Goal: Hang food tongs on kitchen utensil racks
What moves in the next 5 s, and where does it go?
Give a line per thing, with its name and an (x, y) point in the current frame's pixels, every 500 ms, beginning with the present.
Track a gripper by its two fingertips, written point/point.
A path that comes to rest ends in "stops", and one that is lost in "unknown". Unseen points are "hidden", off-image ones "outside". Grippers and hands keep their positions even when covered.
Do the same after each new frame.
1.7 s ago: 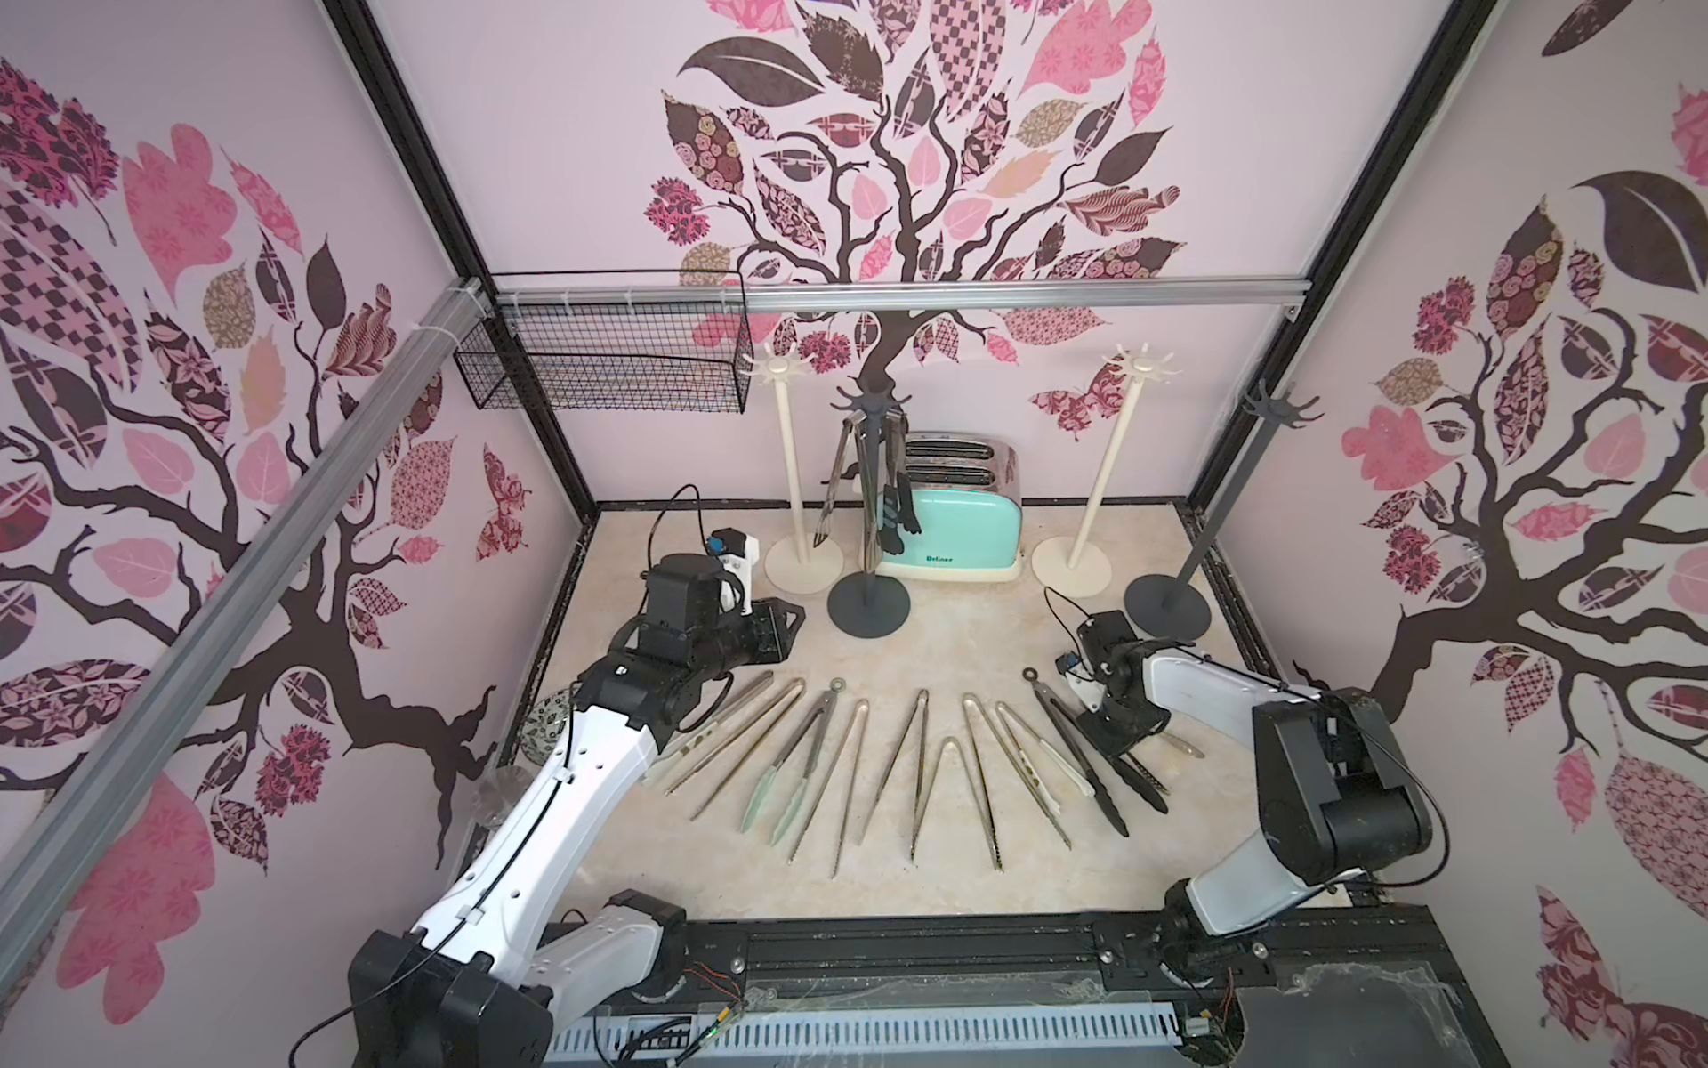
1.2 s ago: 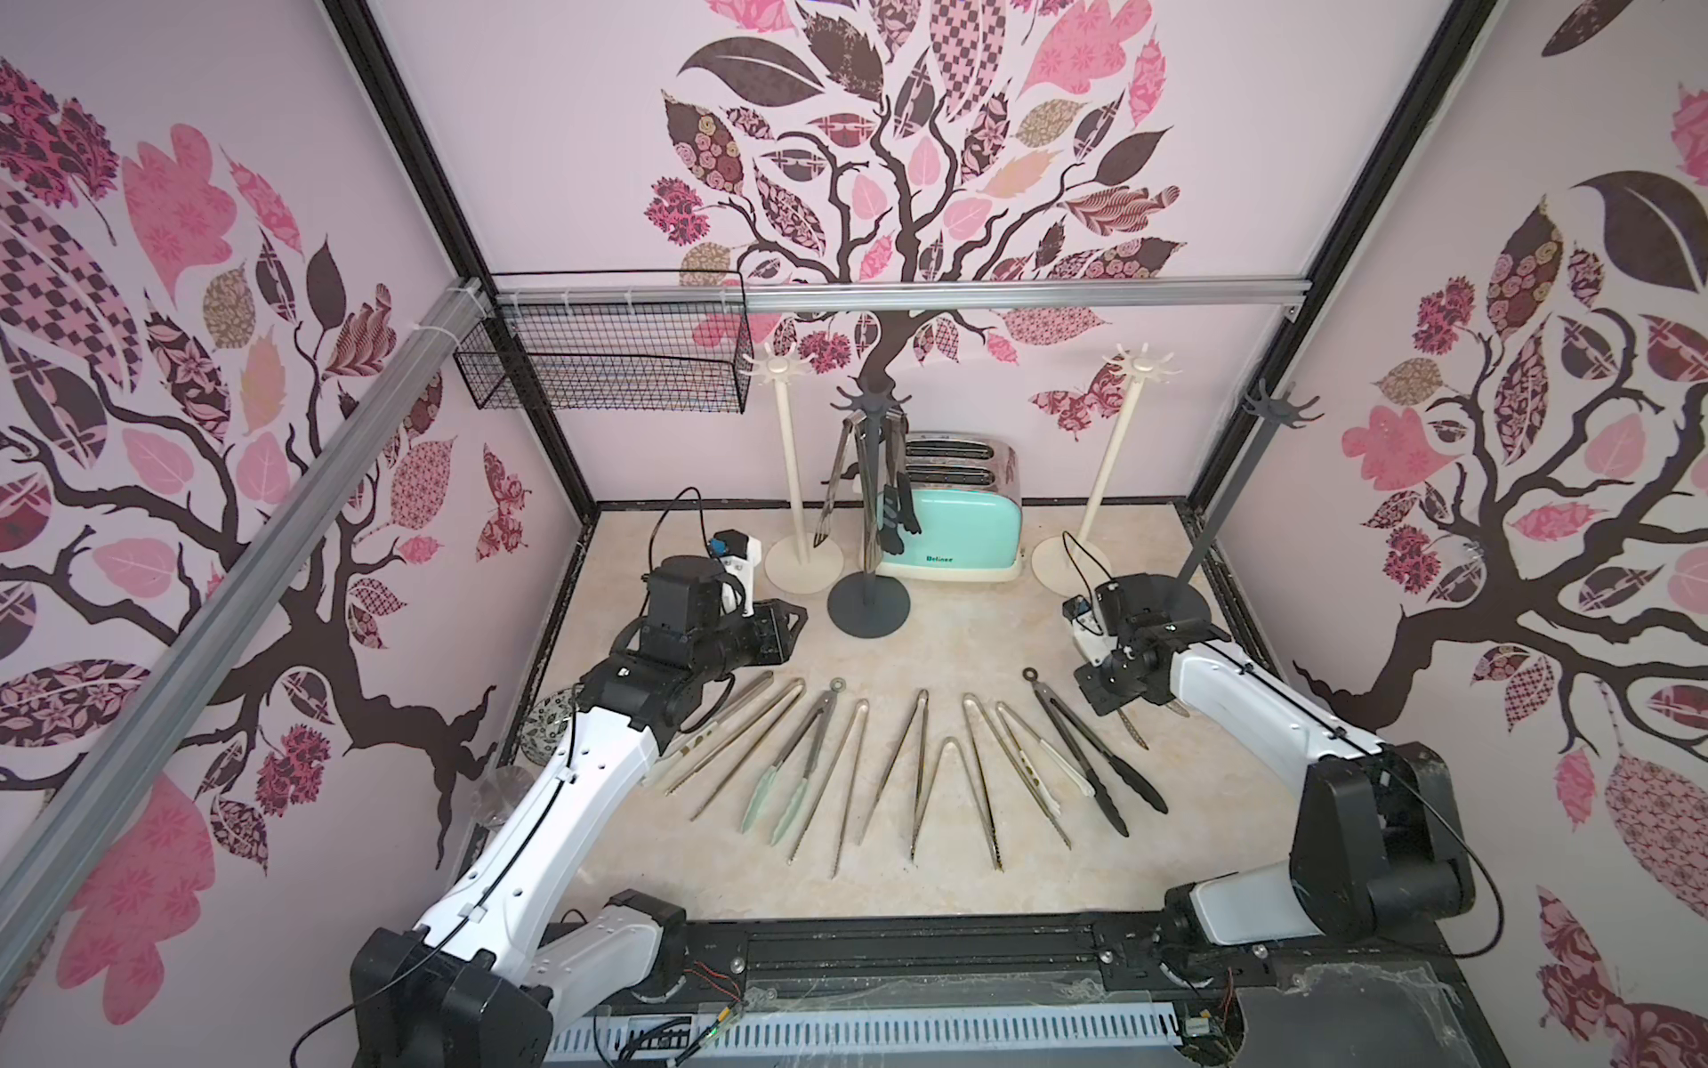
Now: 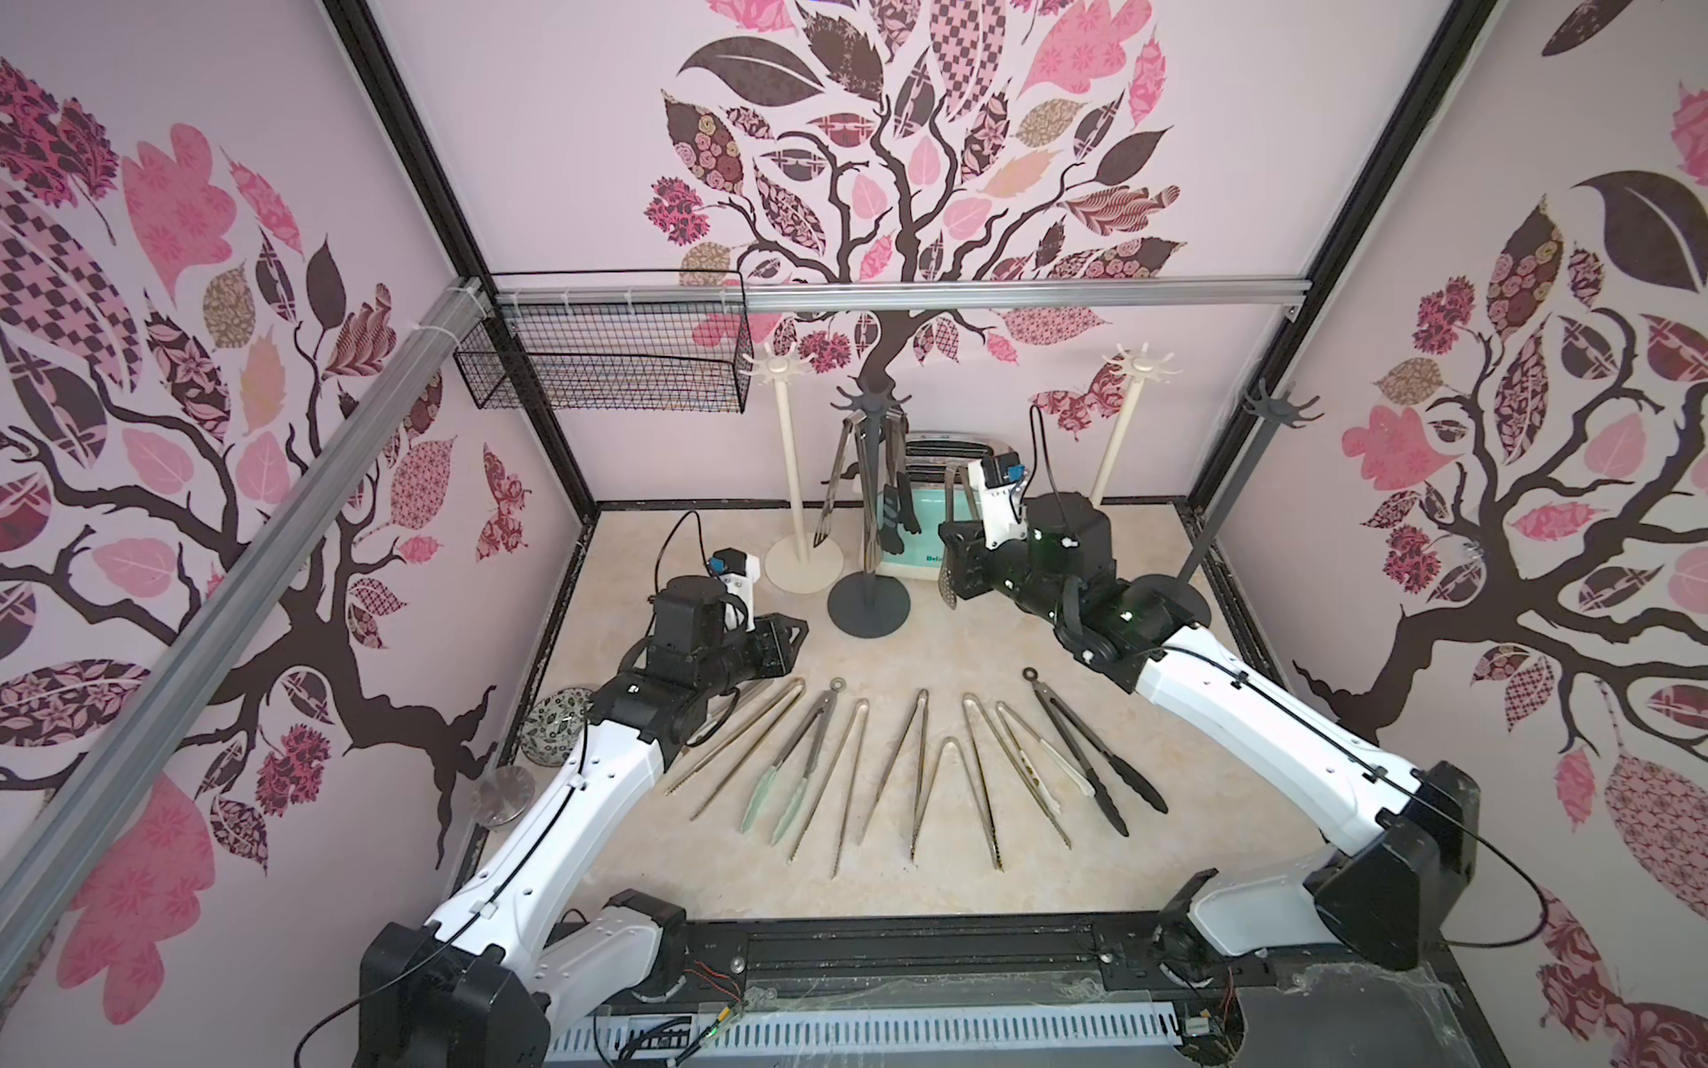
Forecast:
short steel tongs: (953, 537) (906, 506) (876, 491) stops
robot's right gripper: (939, 529)/(940, 529) (884, 490)/(886, 490) (867, 474)/(868, 473) (864, 476)/(865, 475) (866, 482)/(867, 481) (866, 480)/(867, 480) (865, 498)/(873, 496) (863, 511)/(880, 507) (871, 523)/(897, 516) (904, 543)/(932, 535) (989, 556)/(1020, 552)

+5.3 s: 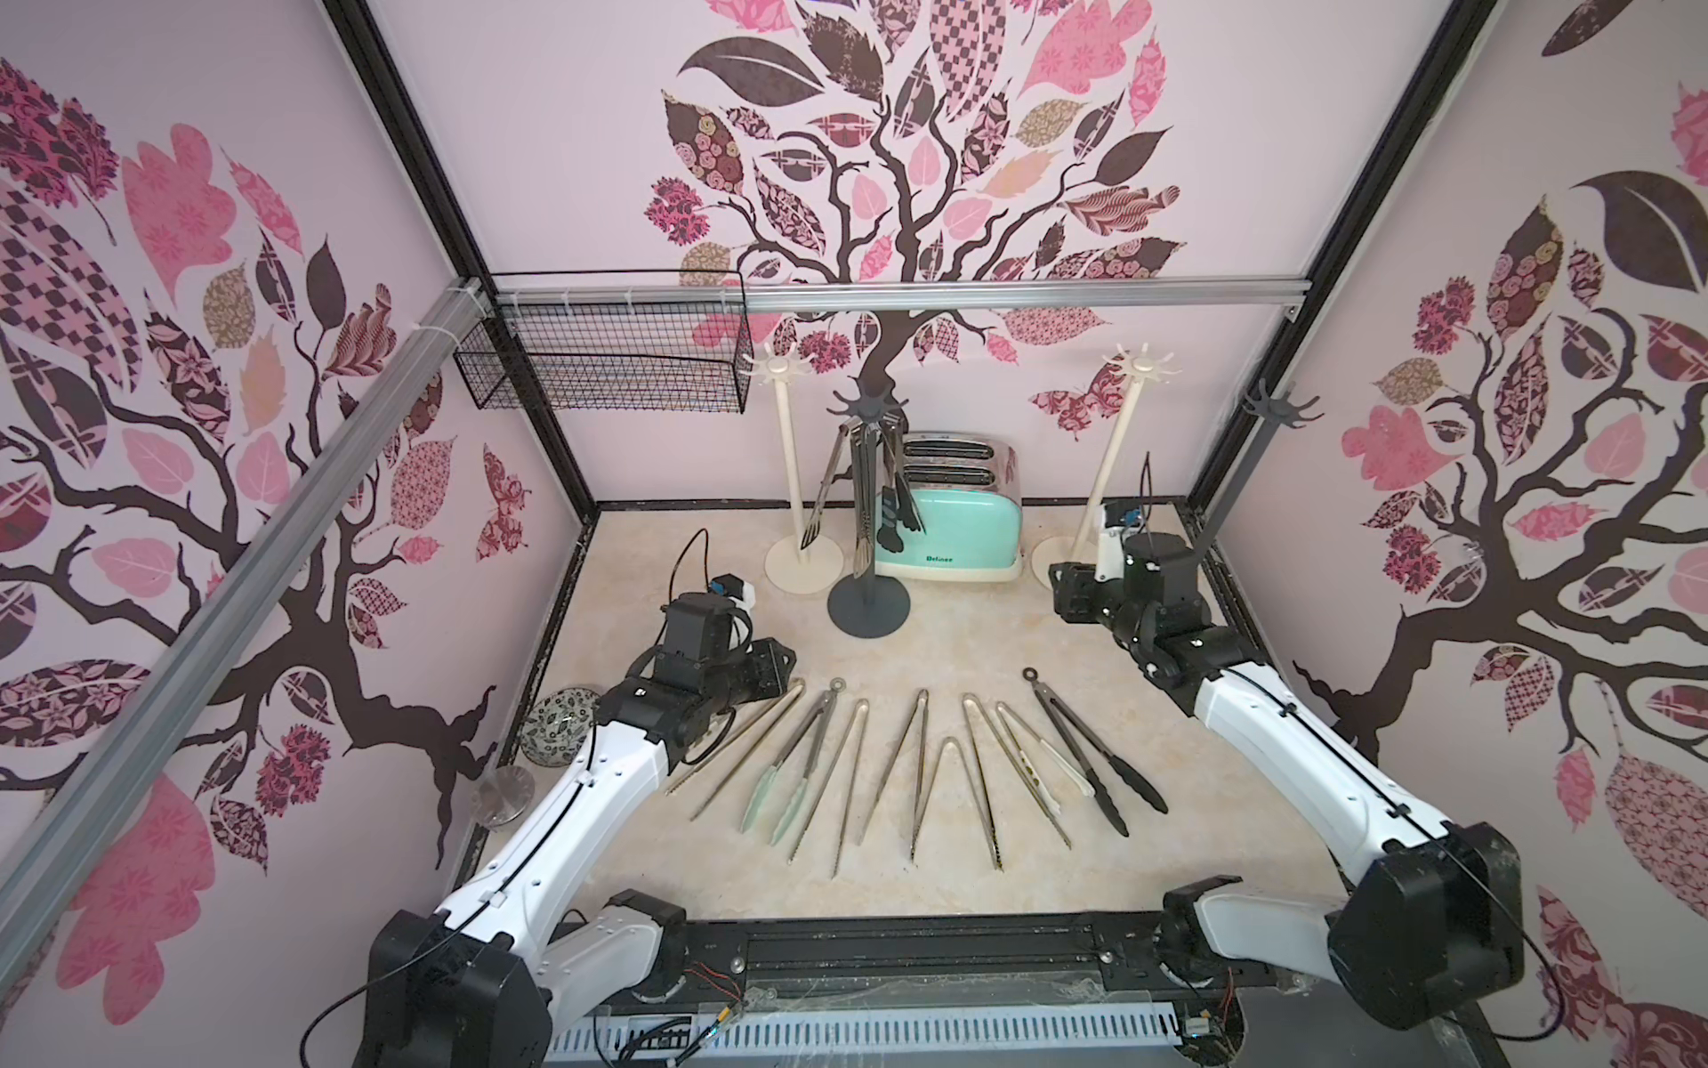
dark grey utensil rack: (1209, 531) (1209, 531) (1209, 531) (1207, 530) (1204, 529) (1193, 535) (1124, 526) (1034, 537) (999, 540) (974, 533) (967, 531)
robot's left gripper: (779, 660)/(794, 657) (792, 676)/(807, 674) (810, 665)/(825, 665) (814, 659)/(830, 662) (813, 658)/(830, 662) (815, 659)/(831, 663) (814, 665)/(830, 668) stops
robot's right gripper: (1052, 568)/(1085, 569) (1162, 566)/(1203, 577) (1171, 522)/(1219, 529) (1180, 495)/(1223, 500) (1200, 489)/(1223, 491) (1195, 493)/(1207, 493) (1158, 480)/(1170, 479) (1016, 502)/(1026, 497) (986, 508)/(996, 504) (959, 499)/(969, 495) (952, 498)/(962, 493)

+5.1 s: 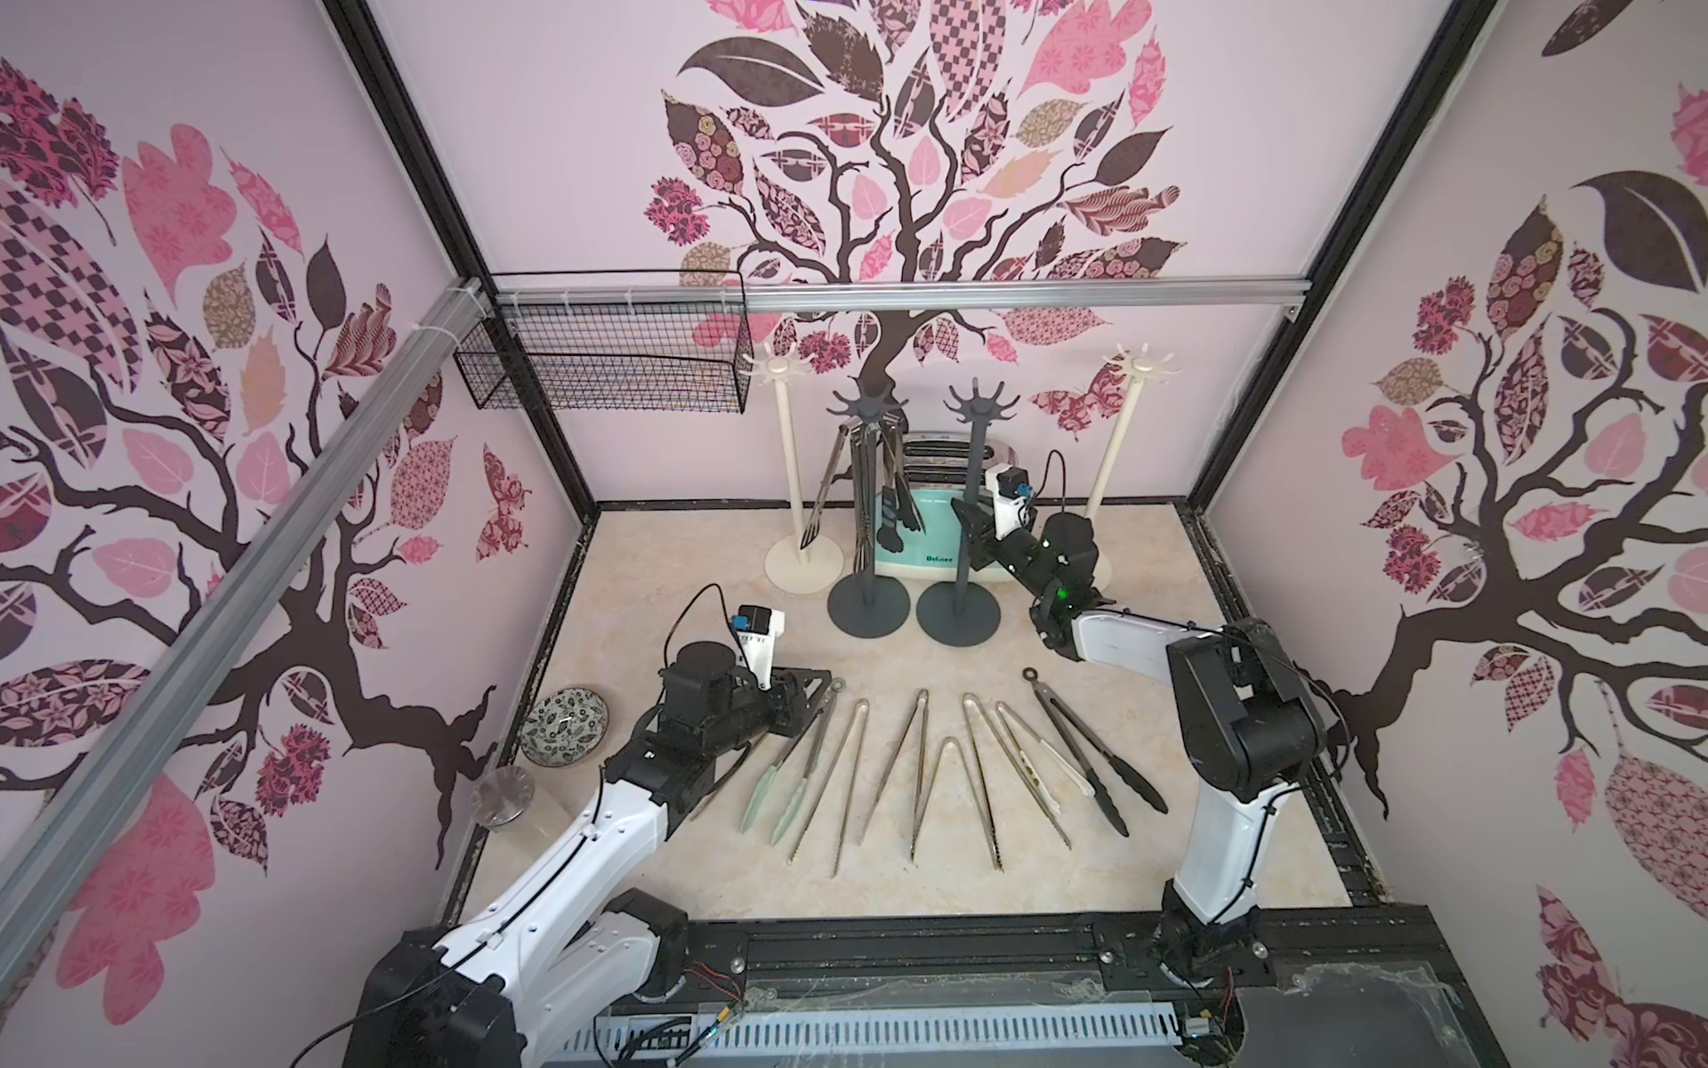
robot's left gripper: (814, 674)/(831, 677) (812, 678)/(828, 681) (802, 692)/(818, 693) (775, 689)/(794, 686) (739, 708)/(762, 703) (713, 722)/(735, 719) (689, 724)/(706, 723) (697, 730)/(712, 730) (701, 732)/(716, 732) (716, 731)/(721, 732) (713, 704)/(716, 704)
robot's right gripper: (953, 499)/(962, 494) (953, 515)/(970, 506) (959, 526)/(987, 511) (974, 566)/(1003, 548) (999, 607)/(1025, 596) (1020, 657)/(1044, 651) (1026, 674)/(1049, 670) stops

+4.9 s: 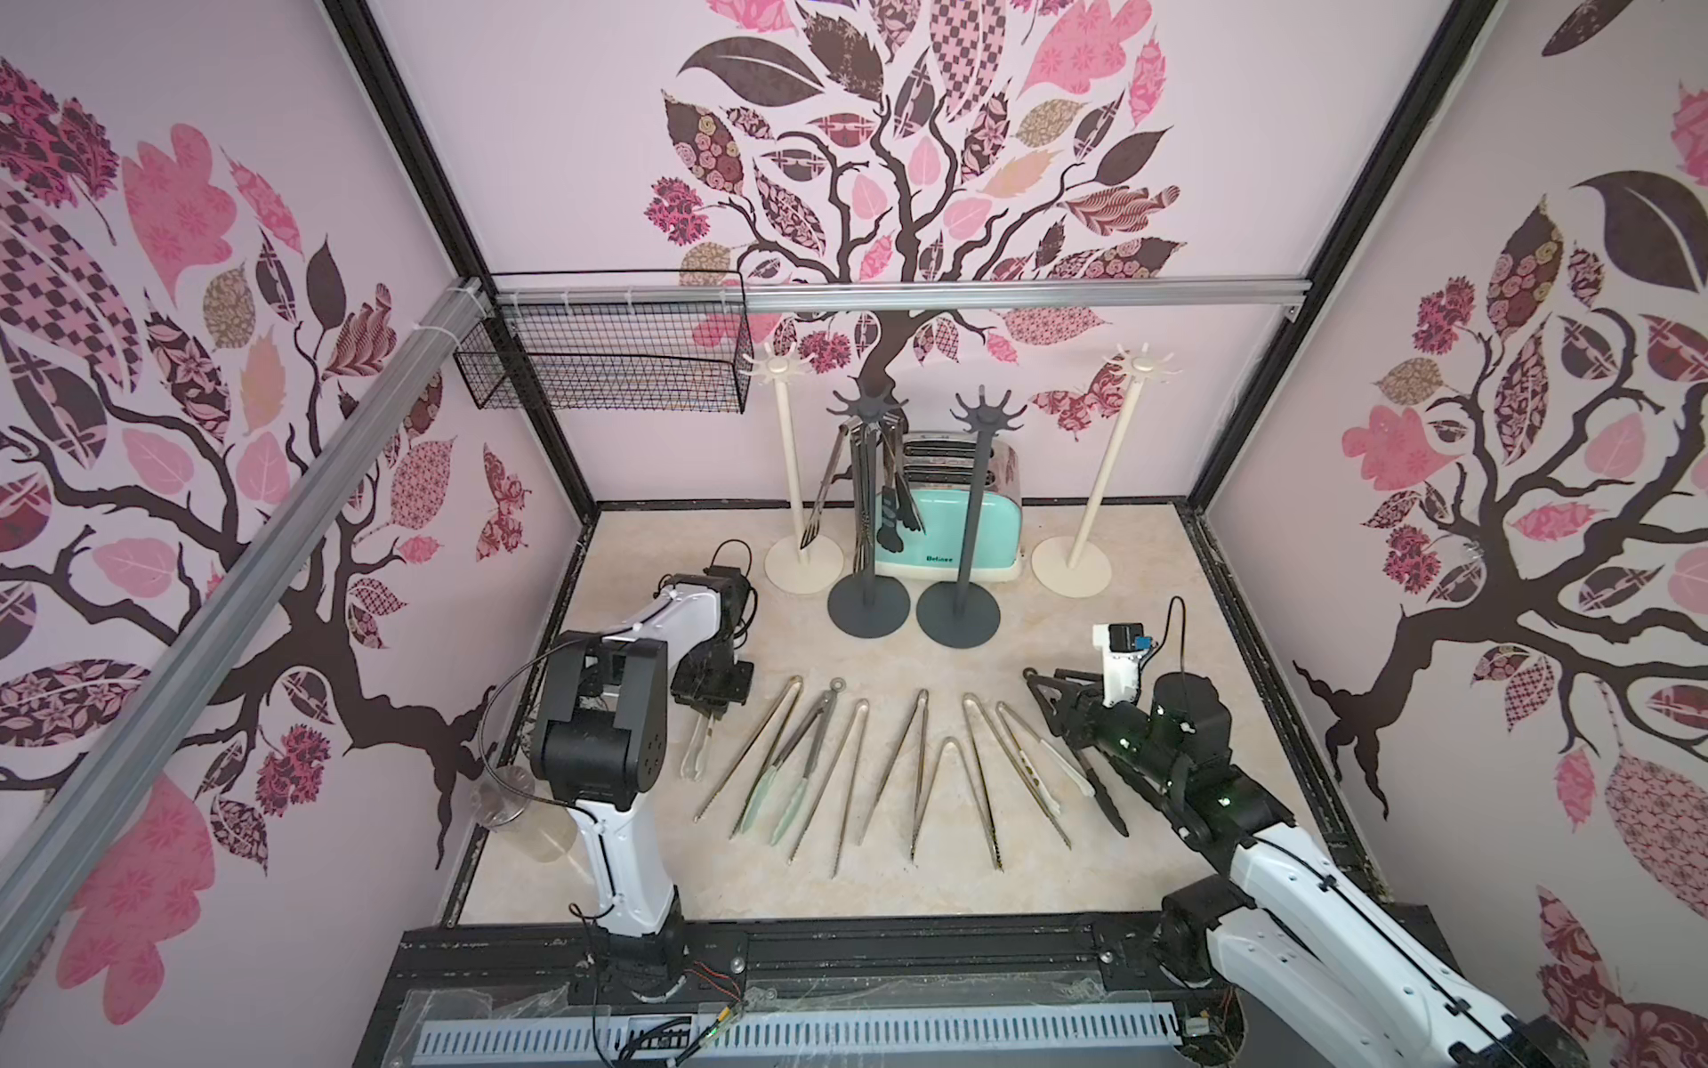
white-tipped tongs: (710, 708) (738, 667) (781, 629) (874, 593) (927, 537) (935, 509) stops
robot's left gripper: (712, 714)/(715, 715) (716, 654)/(719, 654) (781, 619)/(784, 620) (882, 582)/(885, 584) (931, 537)/(934, 538) (939, 507)/(942, 508) (941, 504)/(944, 506) (939, 506)/(942, 507) (941, 521)/(943, 522) stops

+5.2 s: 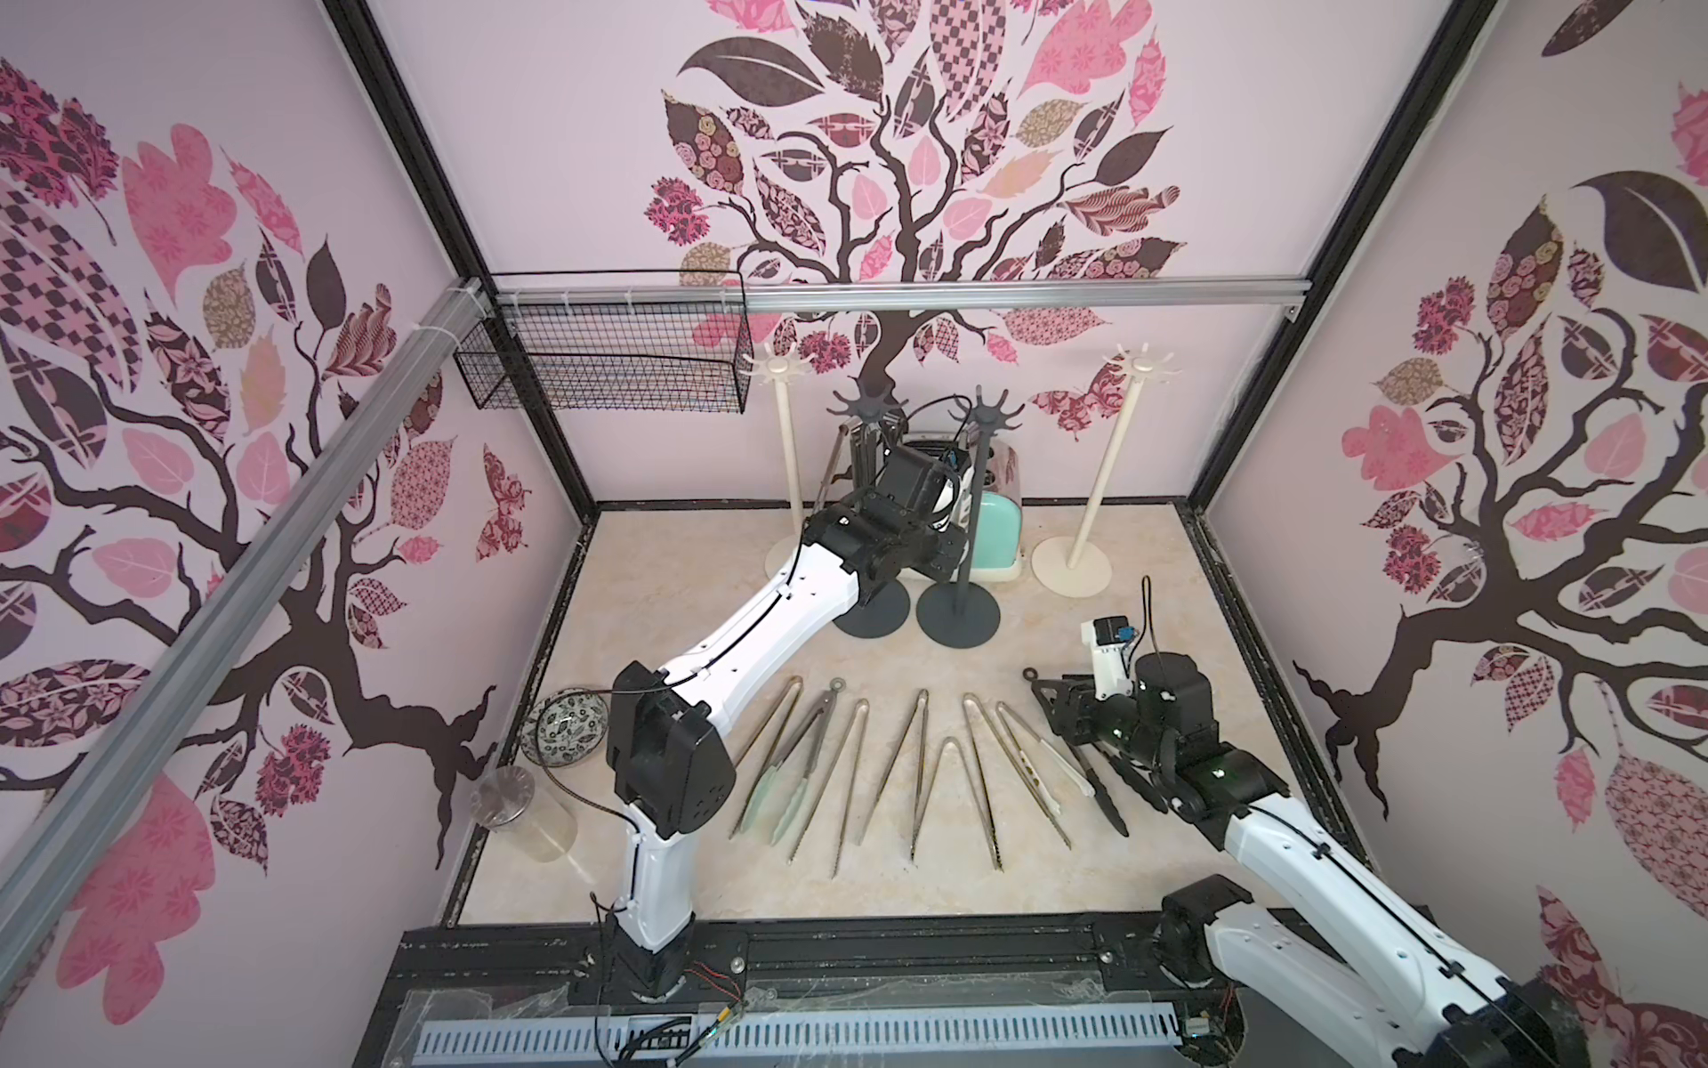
black-tipped tongs: (1092, 750) (1092, 750) (1092, 750) (1092, 750) (1092, 750) (1091, 750) (1089, 747) (1090, 729) (1080, 649) (1070, 604) (1061, 568)
robot's left gripper: (938, 533)/(948, 538) (940, 553)/(952, 559) (915, 583)/(928, 589) (899, 635)/(912, 639) (894, 640)/(908, 644) (894, 641)/(907, 645) (894, 642)/(907, 646) (894, 650)/(907, 654) (898, 662)/(911, 666) stops
robot's right gripper: (1032, 685)/(1060, 681) (1034, 688)/(1063, 685) (1047, 694)/(1077, 694) (1055, 740)/(1083, 743) (1055, 741)/(1081, 744) (1058, 741)/(1075, 742) (1064, 729)/(1070, 730) (1074, 724)/(1081, 725) (1061, 632)/(1068, 632) (1052, 555)/(1058, 553) (1046, 516)/(1052, 514)

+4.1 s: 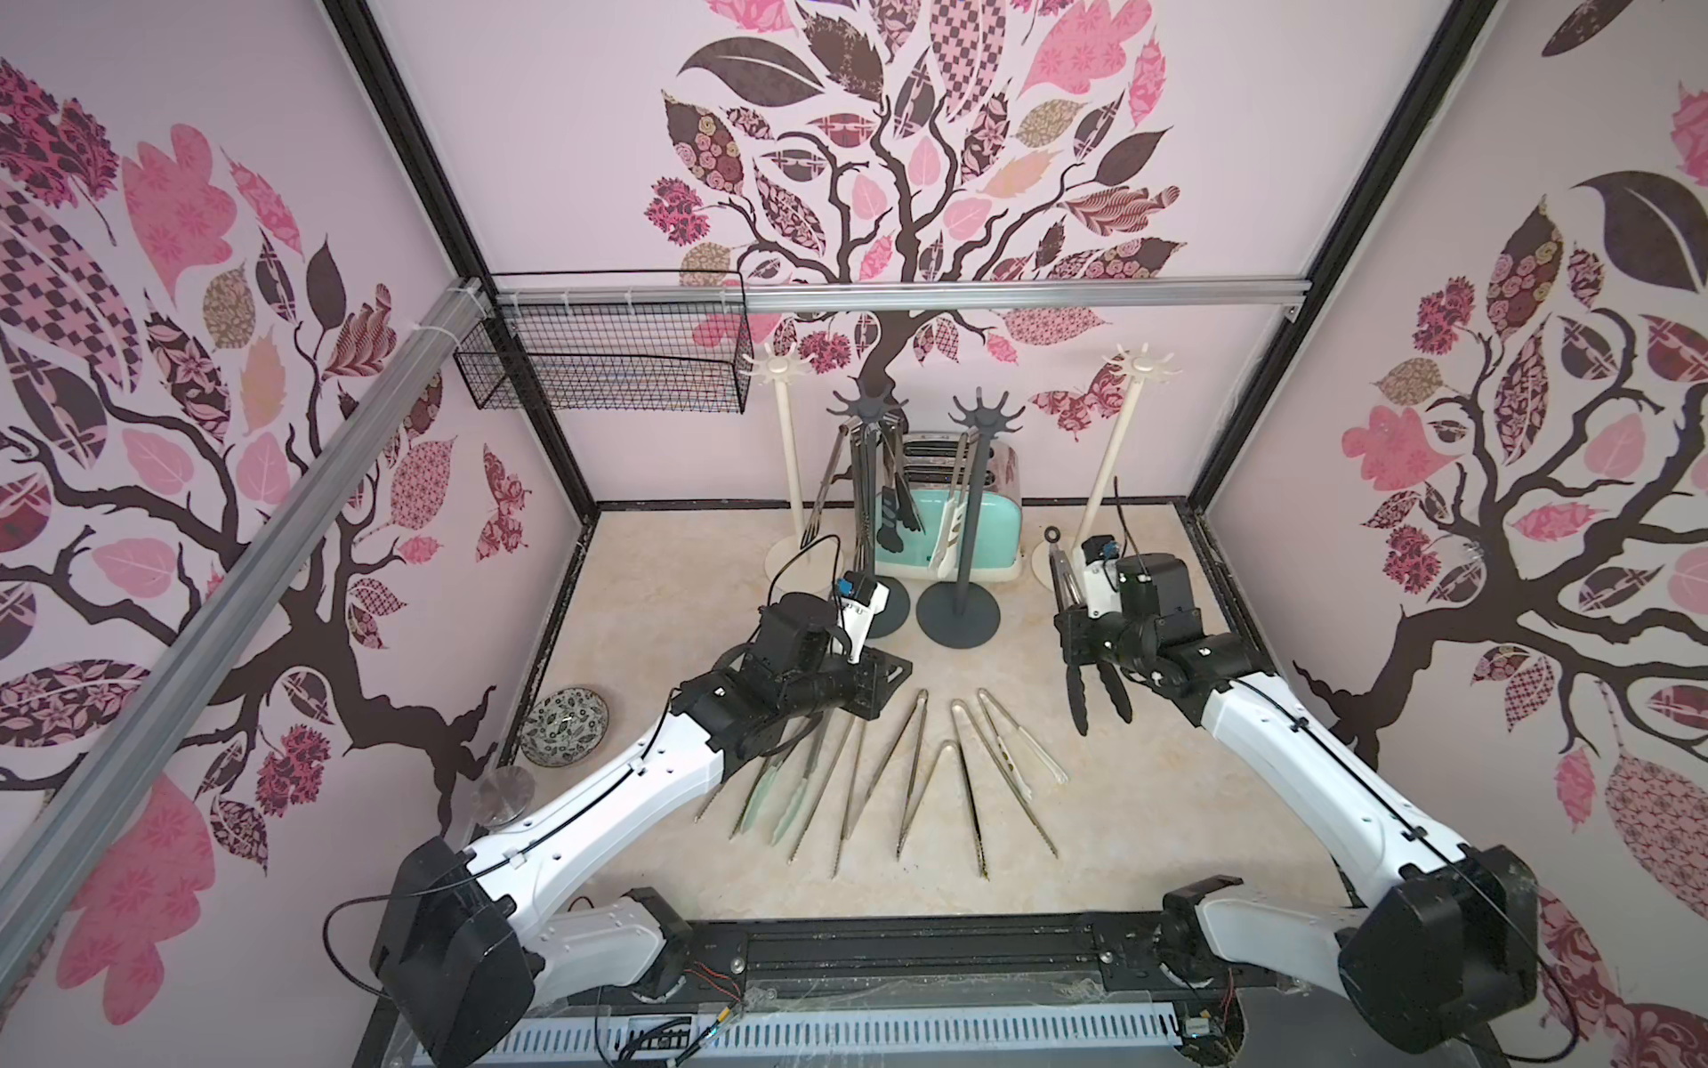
black-tipped tongs: (1078, 633) (1069, 597) (1059, 560) (1051, 531) (1050, 531) (1045, 531) (1030, 529) (1011, 520) (994, 501) stops
robot's left gripper: (898, 663)/(911, 668) (899, 666)/(911, 671) (901, 665)/(913, 670) (901, 666)/(914, 671) (901, 666)/(914, 671) (902, 666)/(914, 671) (903, 667)/(915, 673) (903, 668)/(915, 673) (891, 669)/(904, 673) (858, 680)/(871, 684) (794, 723)/(808, 724)
robot's right gripper: (1058, 619)/(1064, 618) (1051, 544)/(1057, 542) (1042, 518)/(1048, 516) (1032, 527)/(1038, 525) (1031, 527)/(1036, 525) (1022, 526)/(1027, 524) (1014, 530)/(1019, 528) (1004, 547)/(1014, 544) (1003, 556)/(1014, 553) (1011, 575)/(1022, 571) (1022, 615)/(1033, 611)

